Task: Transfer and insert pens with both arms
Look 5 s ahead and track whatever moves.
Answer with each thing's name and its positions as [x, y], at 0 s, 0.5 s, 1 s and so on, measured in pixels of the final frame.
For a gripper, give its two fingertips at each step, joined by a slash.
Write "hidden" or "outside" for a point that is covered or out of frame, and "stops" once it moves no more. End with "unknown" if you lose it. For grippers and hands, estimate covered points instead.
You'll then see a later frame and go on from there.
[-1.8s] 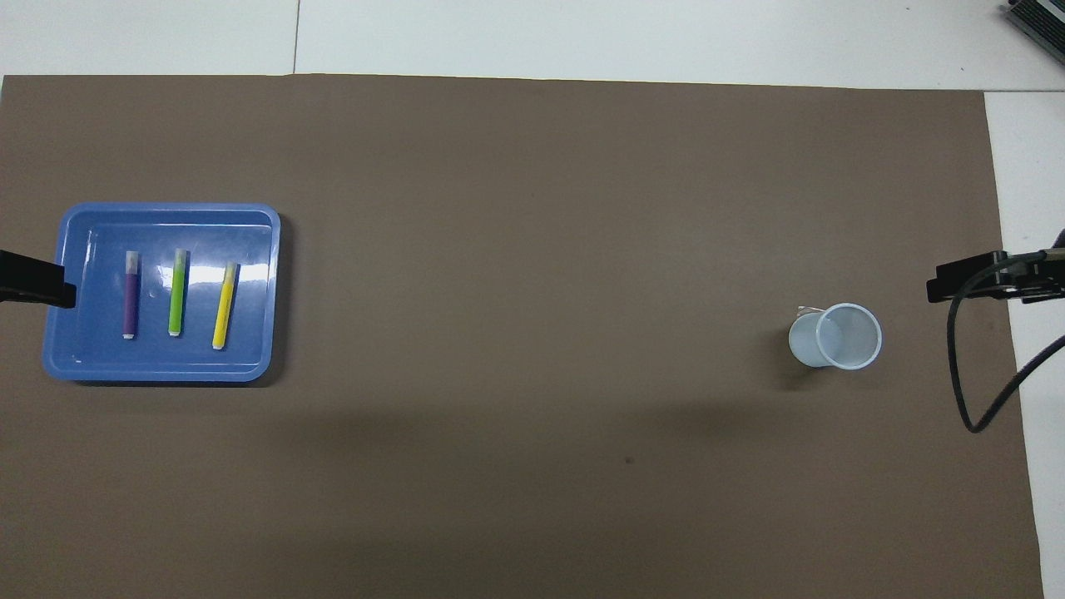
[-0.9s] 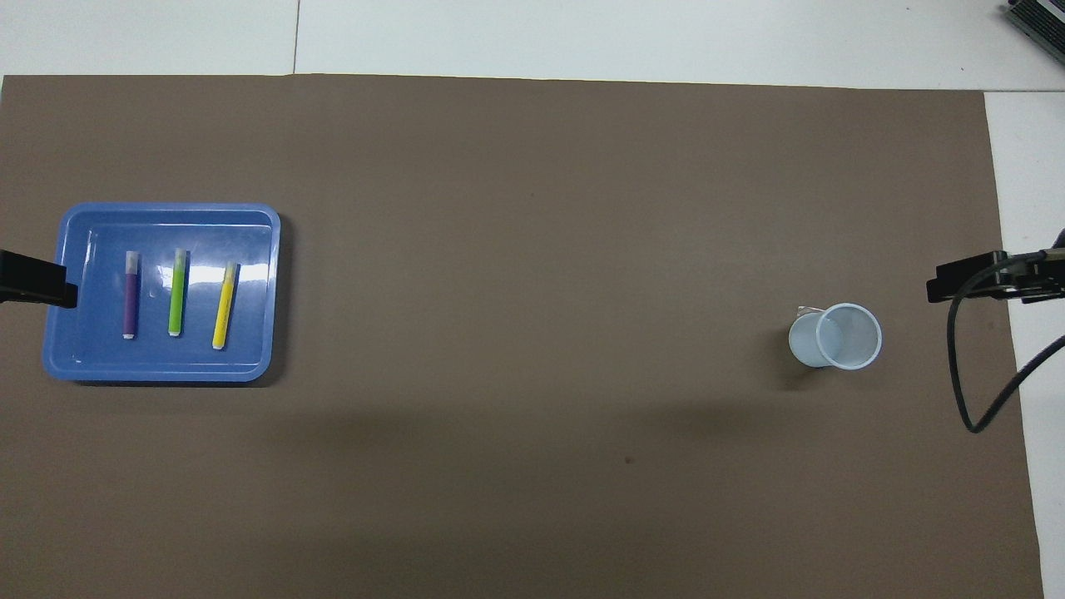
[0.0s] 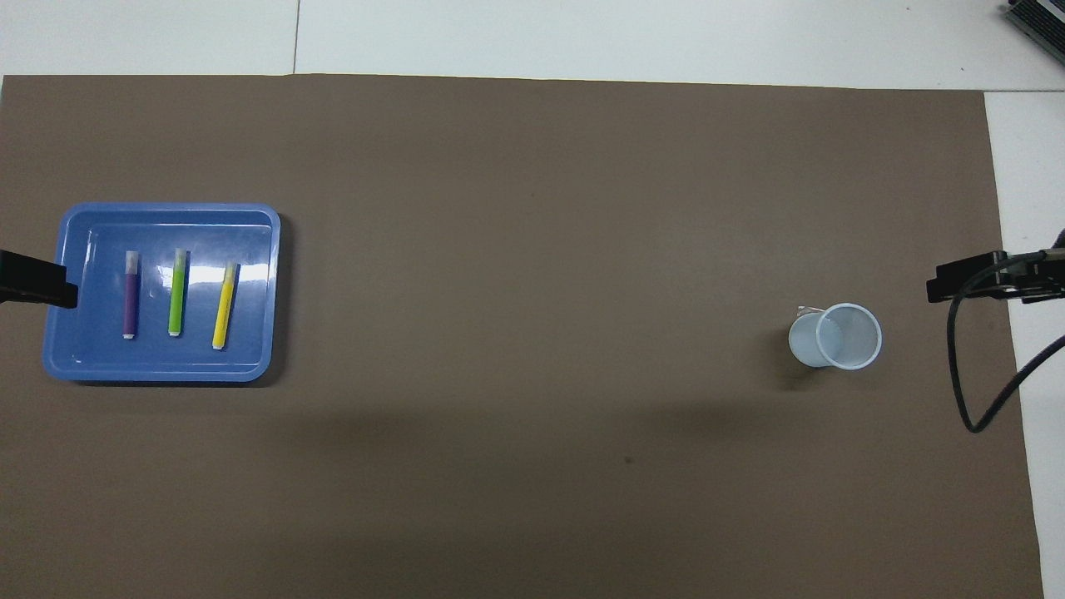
robot's left gripper: [64, 295]/outside [65, 295]/outside [64, 296]/outside [59, 296]/outside [64, 296]/outside [89, 307]/outside [134, 334]/[48, 339] [178, 336]/[103, 341] [217, 319]/[152, 324] [241, 308]/[184, 313] [256, 302]/[202, 307]
robot's right gripper: [1026, 292]/[936, 291] [1026, 292]/[936, 291] [1026, 292]/[936, 291] [1026, 292]/[936, 291] [1026, 292]/[936, 291] [1026, 292]/[936, 291] [1026, 292]/[936, 291] [1026, 292]/[936, 291] [1019, 292]/[929, 292] [968, 272]/[883, 276] [862, 267]/[790, 254]

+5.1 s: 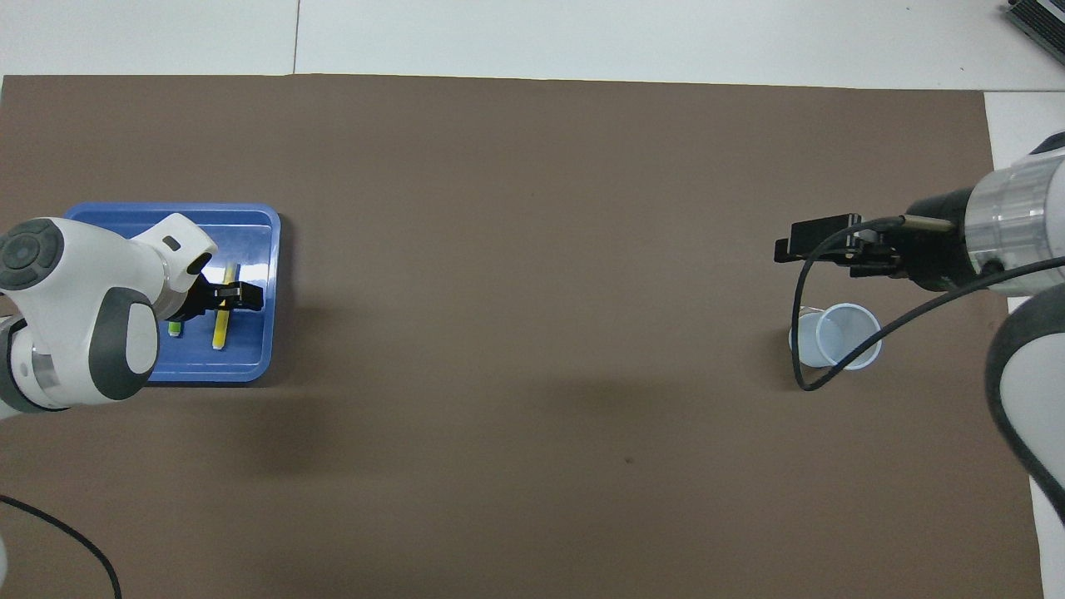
yellow pen: [225, 306] [225, 306] [233, 304] [236, 303] [237, 289] [279, 296] [331, 294] [379, 292] [407, 301] [421, 313] [423, 315]
robot's left gripper: [256, 301]/[203, 306] [255, 289]/[212, 294] [246, 285]/[227, 287] [242, 284]/[231, 285] [237, 266]/[227, 269] [269, 266]/[258, 273] [333, 279]/[326, 293] [371, 281]/[367, 297] [398, 287]/[396, 303] [411, 307]/[409, 323] [415, 307]/[414, 323]
robot's right gripper: [848, 266]/[777, 251] [764, 262]/[699, 234] [737, 269]/[676, 231] [693, 278]/[635, 231] [661, 280]/[608, 224] [612, 288]/[558, 228] [553, 301]/[495, 246] [501, 336]/[436, 293] [485, 327]/[423, 285] [473, 317]/[429, 291] [472, 316]/[430, 291]

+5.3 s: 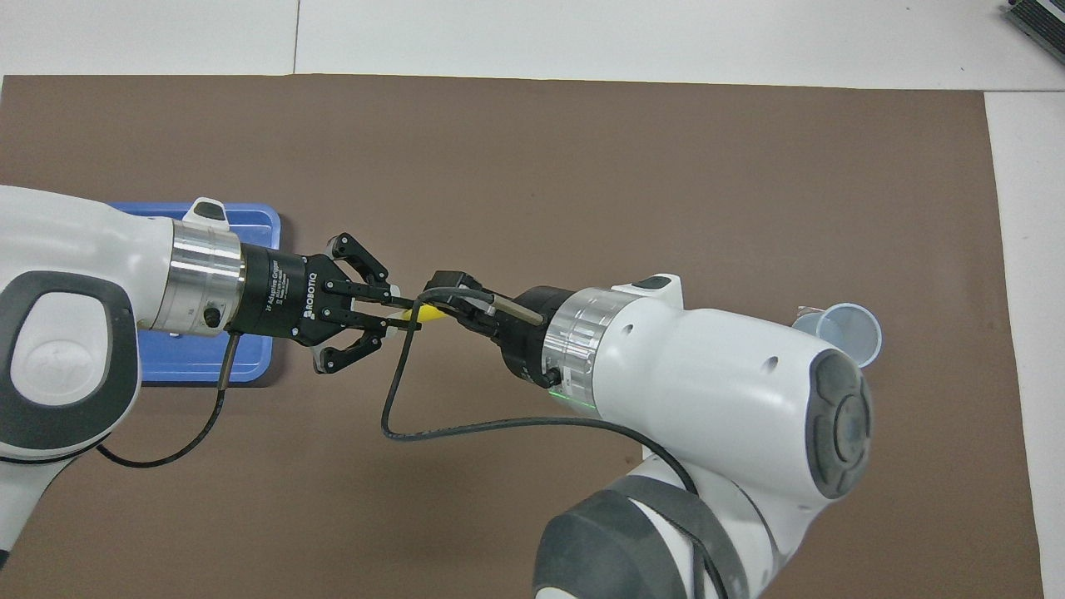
yellow pen: [423, 314] [423, 313] [423, 313] [422, 312] [422, 309] [429, 304] [521, 300] [630, 298] [813, 315] [883, 329] [861, 334]
robot's left gripper: [415, 305]/[414, 322] [416, 304]/[414, 320] [416, 304]/[415, 320] [414, 303]/[413, 319] [415, 300]/[414, 316] [439, 296]/[435, 343] [437, 279]/[429, 364] [436, 276]/[424, 361] [385, 299]/[348, 368] [268, 306]/[213, 348] [187, 307]/[124, 326]
robot's right gripper: [471, 317]/[429, 292] [458, 323]/[422, 303] [459, 321]/[423, 301] [451, 312]/[436, 304] [455, 309]/[441, 301] [465, 300]/[452, 292] [511, 277]/[498, 271] [639, 280]/[625, 279] [850, 290]/[836, 296] [907, 314]/[894, 320] [890, 314]/[877, 319]

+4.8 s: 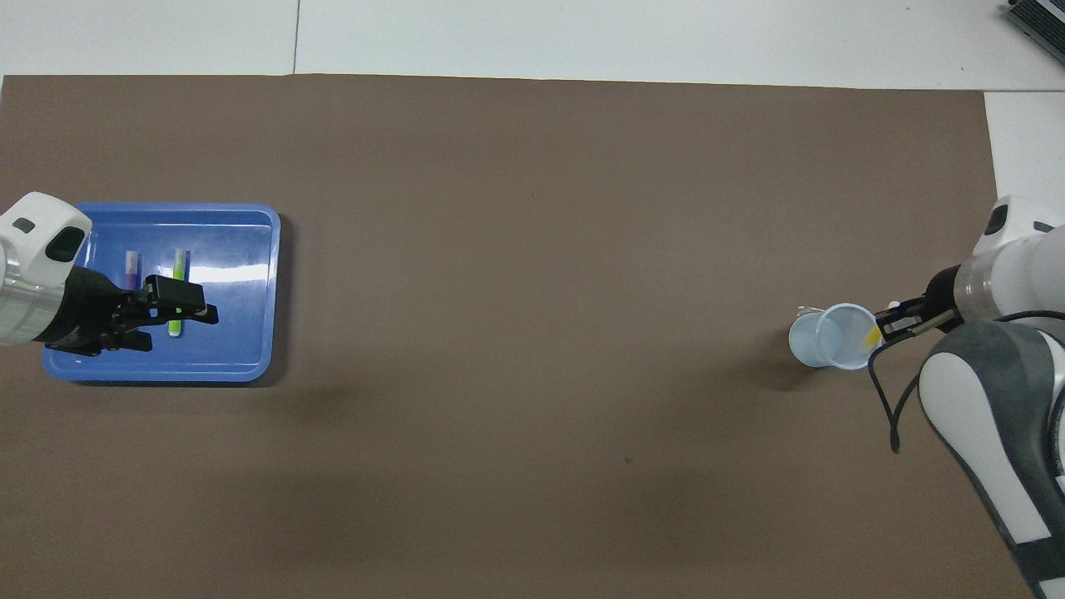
yellow pen: [877, 333] [839, 337] [832, 340] [834, 341] [834, 341] [834, 341] [834, 341] [834, 341] [834, 341] [834, 341] hidden
green pen: [178, 293] [178, 293] [178, 293] [178, 293] [179, 293] [183, 293] [185, 293] [215, 289] [274, 282] [335, 282] [386, 293]
robot's left gripper: [209, 314]/[148, 340] [175, 297]/[112, 304] [184, 290]/[126, 288] [199, 285]/[143, 282] [199, 285]/[158, 284] [190, 282]/[179, 281] [189, 285]/[179, 285] [211, 271]/[199, 275] [271, 267]/[261, 277] [350, 270]/[345, 284] [392, 284]/[389, 299]
robot's right gripper: [896, 314]/[883, 319] [888, 318]/[861, 327] [866, 287]/[799, 303] [777, 285]/[717, 269] [737, 280]/[679, 251] [721, 279]/[667, 242] [698, 276]/[646, 235] [691, 279]/[639, 236] [690, 279]/[638, 235] [642, 287]/[591, 241] [550, 310]/[492, 267]

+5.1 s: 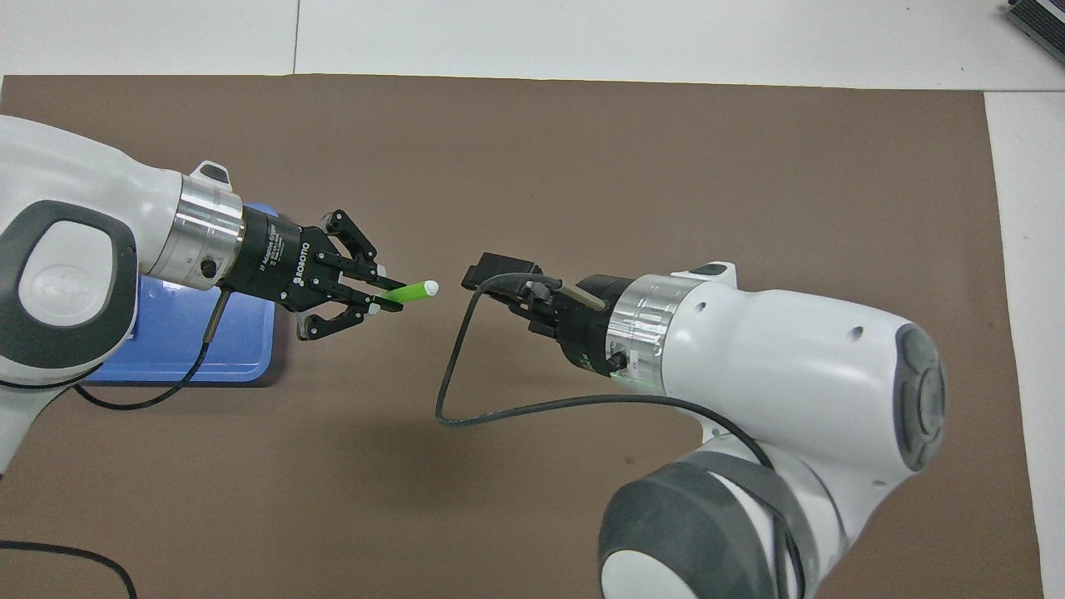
green pen: [394, 298] [419, 305] [431, 311] [431, 311] [431, 311] [432, 311] [433, 310] [436, 311] [473, 309] [640, 305] [777, 313]
robot's left gripper: [400, 289]/[397, 304] [414, 300]/[412, 315] [427, 307]/[424, 322] [428, 306]/[426, 321] [429, 305]/[427, 320] [430, 305]/[428, 320] [432, 304]/[430, 319] [434, 306]/[431, 321] [447, 296]/[438, 346] [423, 275]/[403, 358] [326, 299]/[281, 362]
robot's right gripper: [530, 319]/[468, 279] [496, 315]/[434, 279] [489, 305]/[424, 271] [495, 326]/[429, 304] [500, 308]/[428, 287] [495, 303]/[434, 287] [487, 300]/[439, 287] [466, 297]/[451, 292] [492, 291]/[478, 287] [655, 285]/[641, 284] [884, 282]/[870, 288]

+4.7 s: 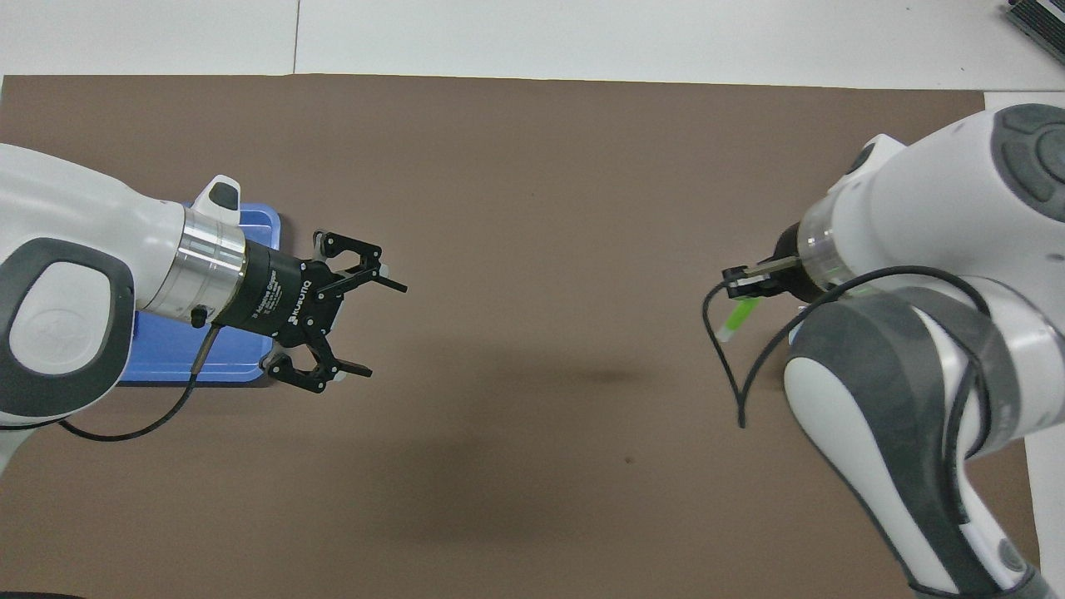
green pen: [742, 310] [806, 316] [857, 322] [836, 329] [834, 329] [834, 329] [834, 329] hidden hidden hidden hidden
robot's left gripper: [395, 290]/[363, 367] [263, 309]/[212, 359] [180, 323]/[113, 343] [133, 306]/[66, 313] [145, 292]/[82, 294] [159, 286]/[100, 286] [151, 283]/[93, 281] [149, 284]/[102, 283] [136, 280]/[119, 279] [133, 280]/[123, 280] [142, 283]/[131, 284]
robot's right gripper: [770, 286]/[756, 289] [891, 286]/[878, 292] [882, 293]/[864, 301] [911, 280]/[845, 309] [846, 281]/[783, 291] [727, 280]/[668, 256] [650, 283]/[593, 244] [637, 290]/[580, 252] stops

